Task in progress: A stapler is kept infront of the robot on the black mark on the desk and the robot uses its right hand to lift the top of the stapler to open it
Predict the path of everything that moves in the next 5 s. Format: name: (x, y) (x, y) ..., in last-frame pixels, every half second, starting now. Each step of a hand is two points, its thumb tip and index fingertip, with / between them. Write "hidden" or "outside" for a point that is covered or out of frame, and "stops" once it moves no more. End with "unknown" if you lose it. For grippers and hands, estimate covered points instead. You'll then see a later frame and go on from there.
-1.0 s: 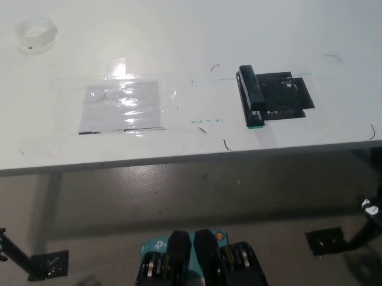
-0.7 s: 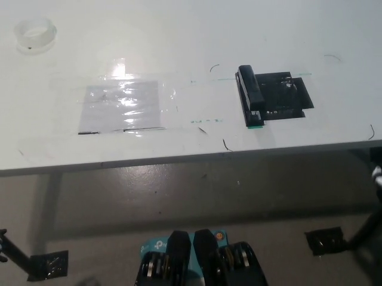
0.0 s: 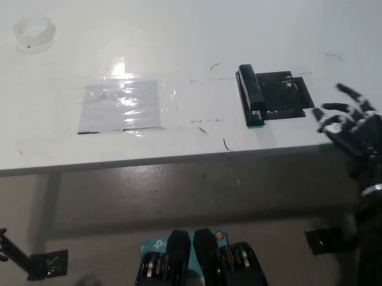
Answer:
black stapler: (251, 96) (251, 96) (251, 96) (251, 96) (249, 95) (248, 94) (248, 92) (247, 85) (248, 90) (250, 95) (251, 95)
right robot hand: (316, 111)/(338, 86) (281, 109)/(300, 86) (277, 98)/(297, 95) (276, 94)/(290, 103) (273, 96)/(284, 107) (271, 96)/(281, 106) (270, 82)/(283, 92) (258, 41)/(271, 56) (253, 9)/(264, 16) (262, 0)/(271, 0) (284, 12)/(302, 19)
left robot hand: (5, 231)/(7, 259) (6, 229)/(8, 258) (7, 229)/(8, 260) (7, 228)/(8, 258) (8, 228)/(8, 257) (8, 228)/(8, 257) (8, 229)/(8, 258) (9, 233)/(10, 262) (11, 236)/(12, 265) (13, 237)/(14, 266) (13, 239)/(14, 269)

